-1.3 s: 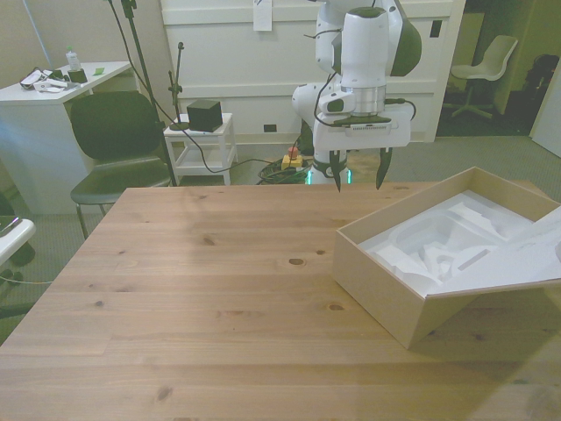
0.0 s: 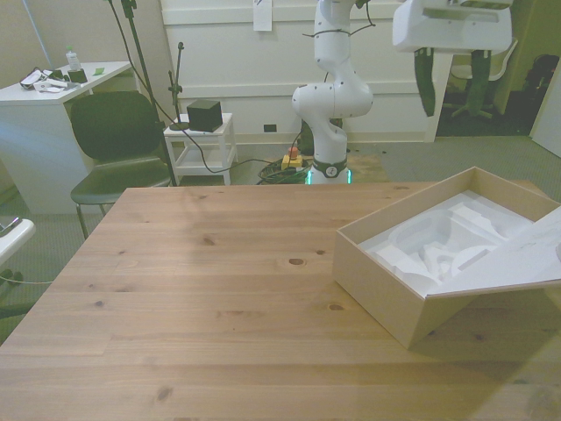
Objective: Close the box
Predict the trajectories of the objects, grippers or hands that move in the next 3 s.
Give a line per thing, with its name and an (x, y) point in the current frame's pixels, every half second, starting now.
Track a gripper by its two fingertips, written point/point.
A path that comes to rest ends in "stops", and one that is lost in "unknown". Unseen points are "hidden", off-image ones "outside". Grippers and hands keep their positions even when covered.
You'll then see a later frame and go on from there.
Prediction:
gripper: (433, 113)/(473, 113) (504, 104)/(542, 102) (553, 95)/outside outside outside outside (559, 205)/outside

